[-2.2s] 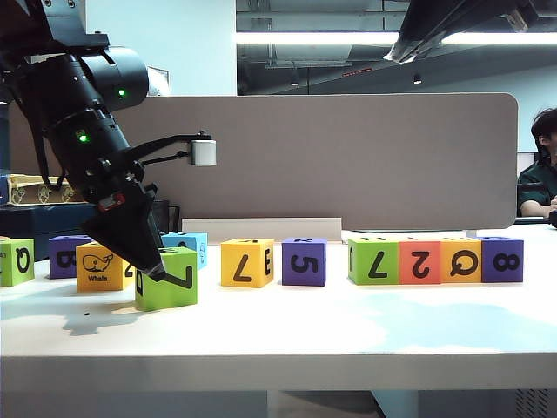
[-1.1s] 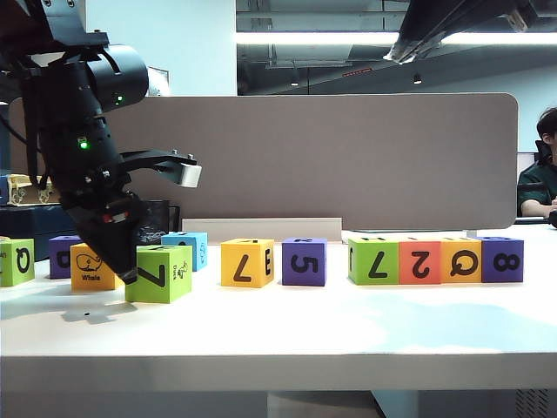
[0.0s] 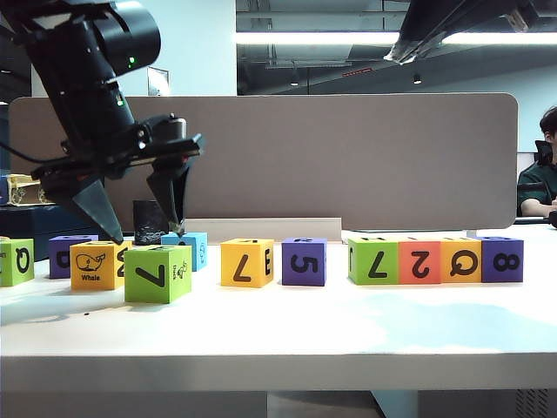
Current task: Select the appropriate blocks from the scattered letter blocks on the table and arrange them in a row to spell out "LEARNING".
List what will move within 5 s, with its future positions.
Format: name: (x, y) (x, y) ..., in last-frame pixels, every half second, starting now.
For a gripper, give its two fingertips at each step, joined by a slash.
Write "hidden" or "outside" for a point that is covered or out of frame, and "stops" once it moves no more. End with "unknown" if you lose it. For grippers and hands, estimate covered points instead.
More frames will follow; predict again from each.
green block with sideways 7: (158, 274) (158, 274) (167, 265) (178, 258) (189, 263) (197, 263) (207, 262) (220, 264) (228, 265) stops
yellow block with 7: (247, 263) (247, 263) (247, 263) (247, 263) (247, 263) (247, 263) (255, 263) (268, 263) (276, 264) stops
purple block with 5: (304, 262) (304, 262) (304, 262) (304, 262) (304, 262) (304, 262) (304, 262) (312, 262) (324, 262) (328, 261) (328, 261)
robot's left gripper: (124, 241)/(179, 235) (128, 265)/(183, 260) (144, 263)/(181, 260) (166, 244)/(200, 239) (182, 245)/(215, 240) (185, 259)/(218, 253) (195, 258)/(228, 250) (209, 259)/(242, 250) (208, 260)/(256, 245) (197, 203)/(243, 195) (112, 197)/(158, 196)

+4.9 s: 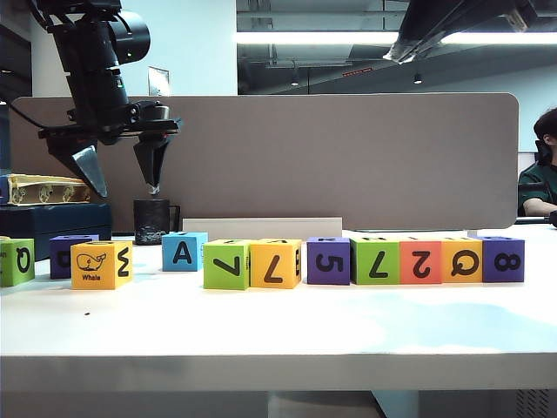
blue block with A: (184, 252) (184, 252) (184, 252) (185, 252) (186, 247) (177, 228) (173, 227) (182, 243) (181, 255) (186, 261) (186, 264)
robot's left gripper: (109, 199)/(155, 197) (143, 200)/(187, 196) (158, 237)/(209, 231) (164, 246)/(212, 240) (173, 245)/(203, 242) (167, 202)/(198, 197) (157, 226)/(190, 220) (166, 239)/(200, 232) (166, 249)/(203, 242) (172, 249)/(212, 239) (173, 234)/(213, 223)

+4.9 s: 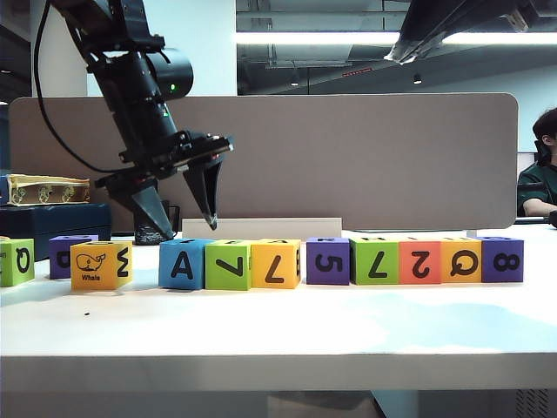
green block with sideways 7: (231, 265) (231, 265) (231, 265) (236, 265) (242, 265) stops
blue block with A: (186, 264) (184, 265) (184, 265) (192, 265) (198, 266) stops
yellow block with 7: (276, 264) (276, 264) (276, 264) (282, 264) (287, 264) stops
robot's left gripper: (173, 242)/(212, 232) (137, 225)/(171, 226) (135, 246)/(136, 246) (162, 262)/(164, 262) (169, 263)/(171, 263) (173, 274)/(176, 273) (230, 269)/(230, 269) (249, 259)/(250, 259) (254, 281)/(254, 281) (258, 277)/(259, 277) (254, 289)/(255, 289)

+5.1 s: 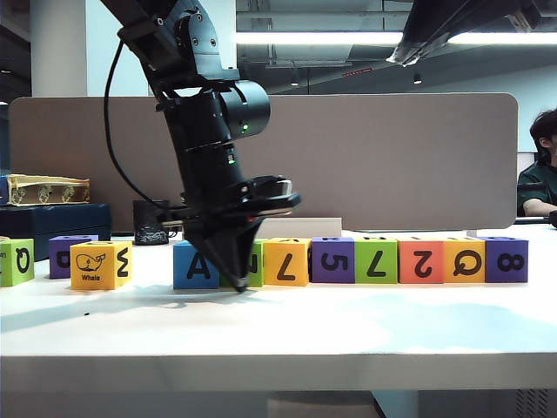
robot's left gripper: (244, 291)/(245, 291) (234, 284)/(235, 284) (218, 294)/(218, 294) (194, 282)/(195, 282) (196, 281)/(197, 281) (236, 269)/(236, 269) (257, 276)/(258, 276) (287, 266)/(287, 266) (295, 283)/(295, 283) (298, 280)/(299, 280) (220, 222)/(220, 222)

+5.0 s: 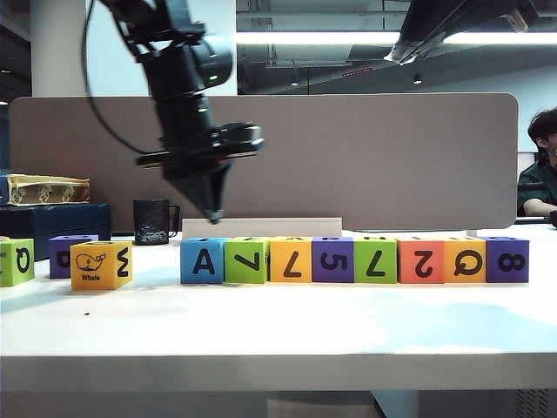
robot's left gripper: (219, 222)/(220, 222) (174, 233)/(174, 233) (183, 265)/(184, 265) (190, 263)/(191, 263) (165, 228)/(165, 228) (154, 56)/(154, 56) outside outside outside outside outside
robot's right gripper: (394, 61)/(394, 61) (393, 60)/(393, 60) (394, 61)/(394, 61) (394, 61)/(394, 61) (388, 57)/(388, 57) (381, 51)/(381, 51) stops

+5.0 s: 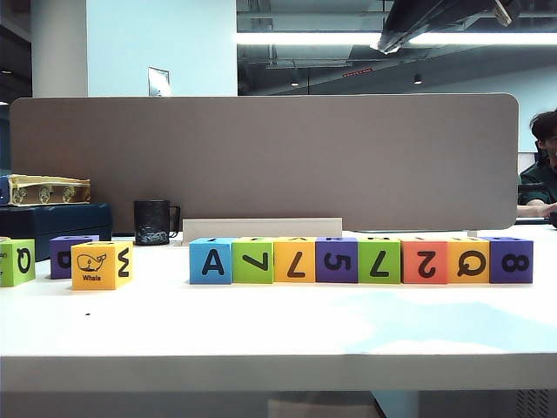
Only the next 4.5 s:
robot's right gripper: (380, 50)/(380, 50) (380, 50)/(380, 50) (380, 50)/(380, 50) (380, 50)/(380, 50) (394, 62)/(394, 62) (490, 39)/(490, 39) outside outside outside outside

